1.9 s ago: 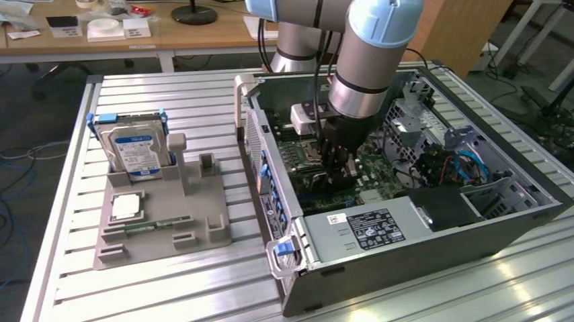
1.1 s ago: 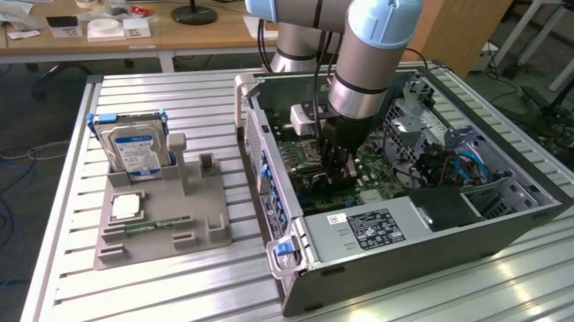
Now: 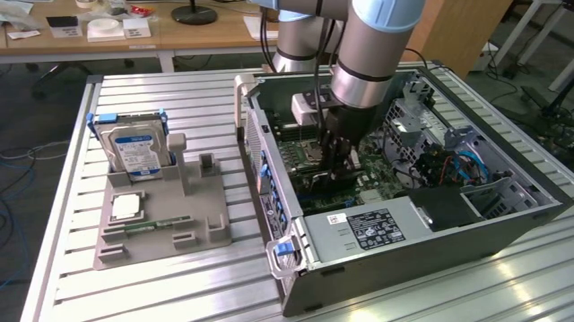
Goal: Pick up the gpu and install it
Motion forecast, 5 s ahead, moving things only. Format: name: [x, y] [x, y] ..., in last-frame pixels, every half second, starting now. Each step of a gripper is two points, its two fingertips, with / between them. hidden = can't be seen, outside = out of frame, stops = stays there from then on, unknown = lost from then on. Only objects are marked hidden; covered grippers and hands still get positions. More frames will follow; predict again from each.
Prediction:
gripper: [324, 171]/[330, 183] [326, 165]/[332, 178] [327, 162]/[333, 175] [327, 162]/[333, 175] [327, 162]/[333, 175] [327, 162]/[333, 174] [327, 162]/[333, 174] [327, 162]/[333, 174] [329, 166]/[331, 170] stops

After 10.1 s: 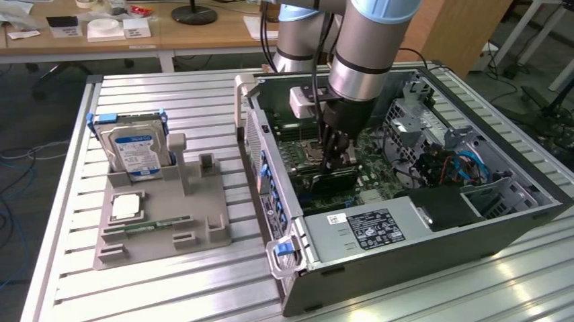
gripper: [325, 173]/[325, 173] [324, 173]/[324, 173] [324, 174]/[324, 174] [324, 174]/[324, 174] [324, 173]/[324, 173] [325, 169]/[325, 169] [327, 163]/[327, 163] [328, 158]/[329, 158] [330, 153]/[330, 153] [331, 149]/[331, 149] [331, 149]/[331, 149]

